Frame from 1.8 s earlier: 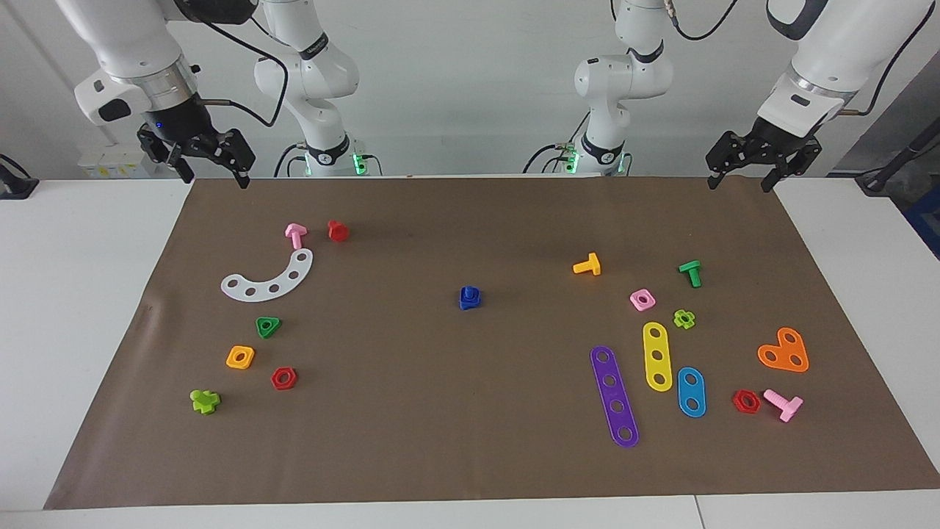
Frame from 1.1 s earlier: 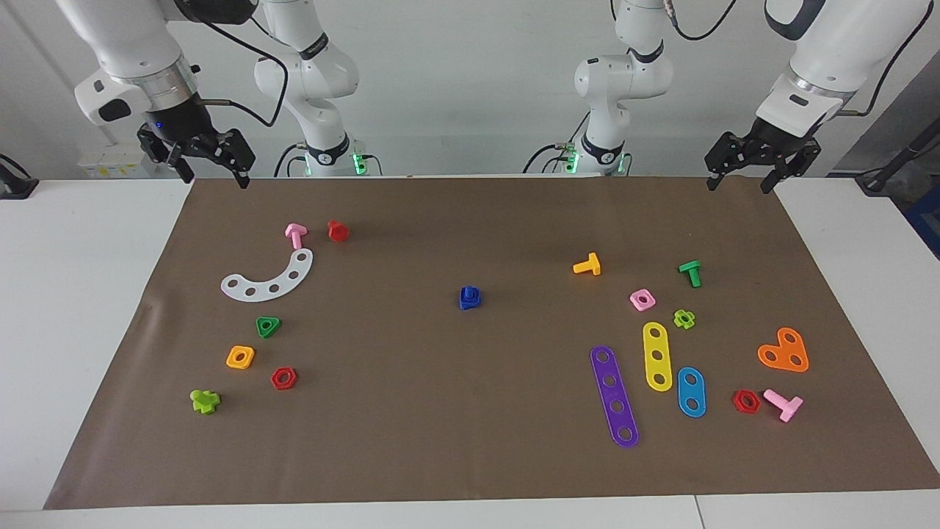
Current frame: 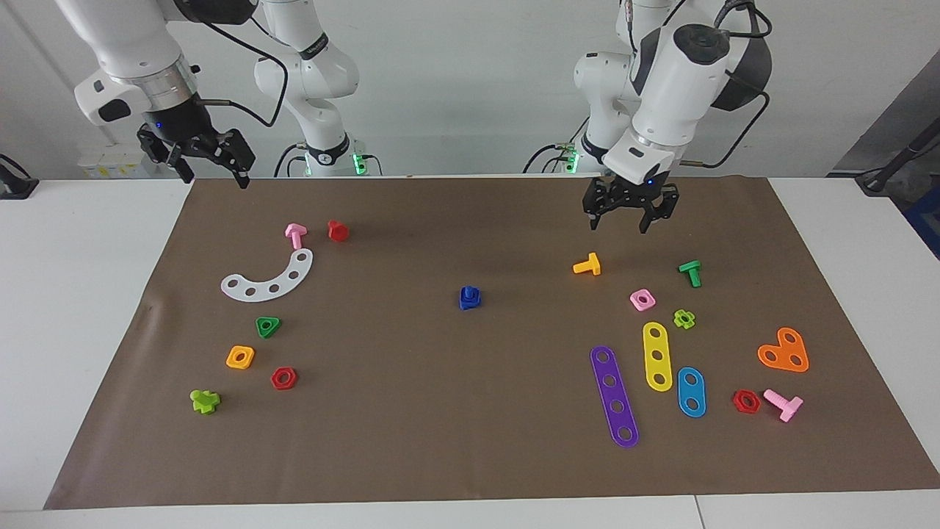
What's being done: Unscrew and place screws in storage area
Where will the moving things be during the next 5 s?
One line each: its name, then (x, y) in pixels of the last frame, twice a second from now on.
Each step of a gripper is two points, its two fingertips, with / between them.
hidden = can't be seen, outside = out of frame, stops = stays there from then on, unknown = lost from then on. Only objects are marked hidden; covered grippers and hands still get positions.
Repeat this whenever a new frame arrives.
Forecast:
robot's left gripper: (563, 236)/(607, 239) (513, 249)/(555, 255) (478, 255)/(519, 262) (453, 278)/(492, 284) (452, 292)/(488, 297) (453, 295)/(486, 298) (454, 295)/(481, 297) (457, 296)/(478, 298) (458, 297)/(477, 297) (457, 295)/(476, 296) (461, 286)/(481, 287)

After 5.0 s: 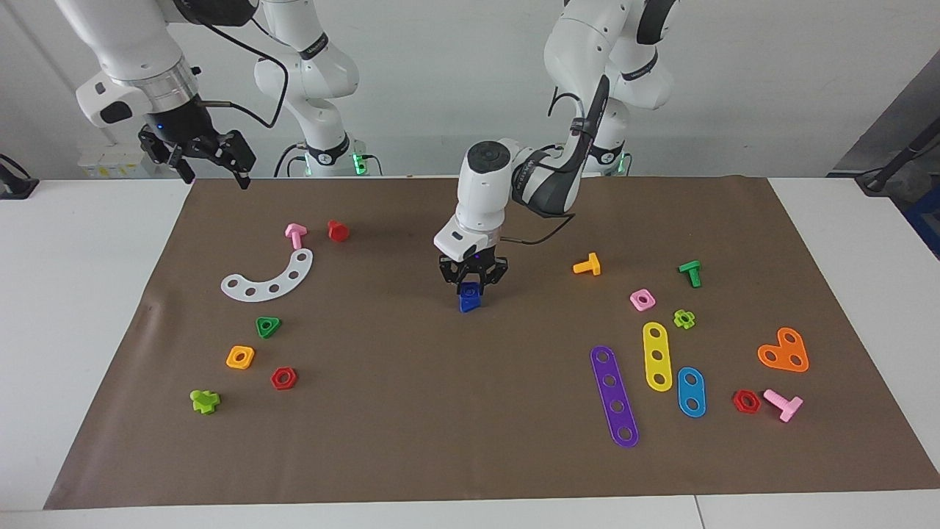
blue square nut: (470, 289) (487, 281) (542, 294) (589, 307) (610, 313) stops
robot's left gripper: (460, 287)/(480, 288) (486, 286)/(506, 285) (546, 299)/(566, 297) (591, 312)/(610, 310) (602, 312)/(627, 310) (600, 307)/(638, 306) (656, 288)/(700, 288) (722, 260)/(771, 260) (738, 205)/(792, 206) (726, 168)/(780, 171) (723, 169)/(776, 172)
robot's right gripper: (192, 180)/(244, 185) (193, 181)/(244, 186) (231, 197)/(283, 198) (352, 242)/(400, 242) (438, 278)/(481, 277) (452, 292)/(493, 289) (454, 297)/(488, 295) (457, 299)/(483, 297) (458, 300)/(480, 298) (464, 300)/(472, 299) (463, 300)/(471, 300)

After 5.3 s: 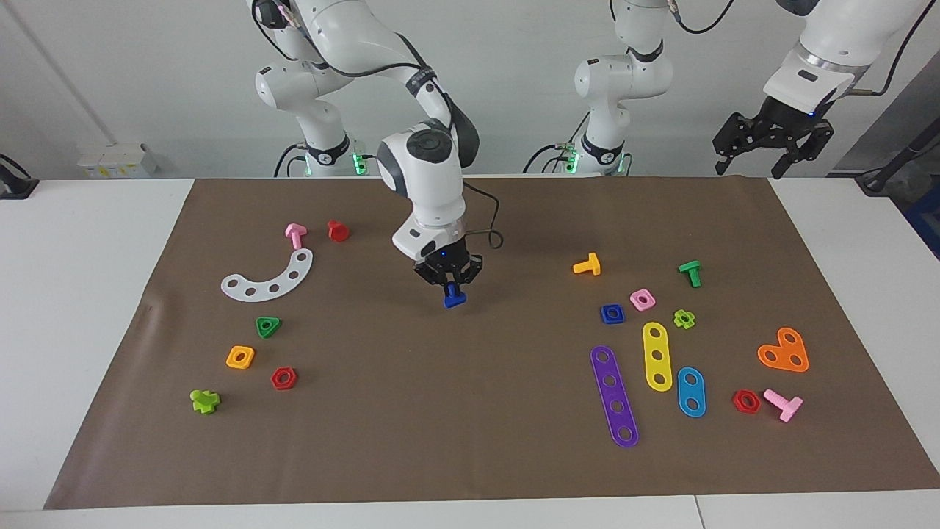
blue triangle-head screw: (454, 297) (390, 302) (339, 313) (303, 316) stops
robot's right gripper: (447, 294)/(456, 294) (384, 298)/(393, 298) (320, 312)/(329, 312) (296, 312)/(304, 312) (297, 314)/(306, 314) (295, 314)/(306, 314) (277, 314)/(317, 314) (247, 294)/(292, 297) (197, 217)/(245, 223) (176, 177)/(228, 184) (183, 179)/(235, 187)

